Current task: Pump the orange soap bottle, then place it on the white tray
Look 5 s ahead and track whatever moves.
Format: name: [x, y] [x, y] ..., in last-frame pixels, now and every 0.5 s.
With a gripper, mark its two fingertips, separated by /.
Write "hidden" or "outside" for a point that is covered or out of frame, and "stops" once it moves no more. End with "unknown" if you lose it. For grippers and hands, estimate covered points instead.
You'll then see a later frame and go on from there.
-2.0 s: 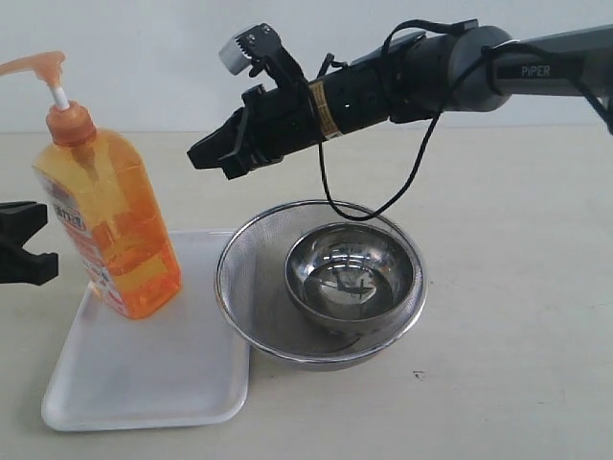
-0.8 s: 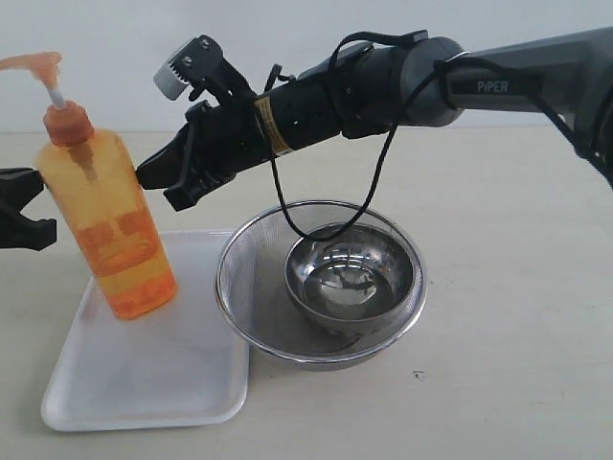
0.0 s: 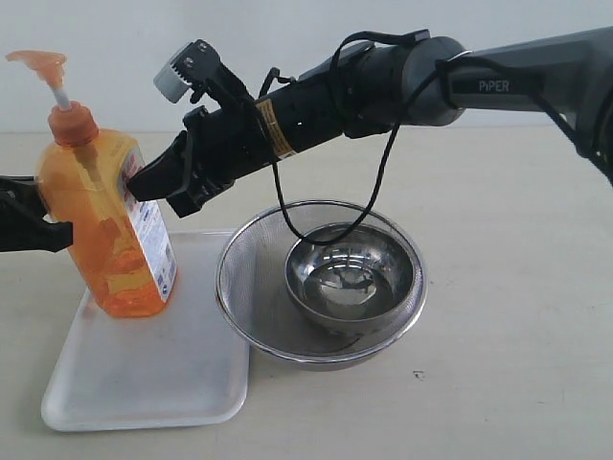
robot's left gripper: [64, 189]/[67, 190] [62, 195]/[66, 197] outside outside outside stops
robot's right gripper: [127, 191]/[127, 191] [161, 162]/[161, 162] [180, 133]/[180, 133] [211, 19]/[211, 19] outside outside outside outside stops

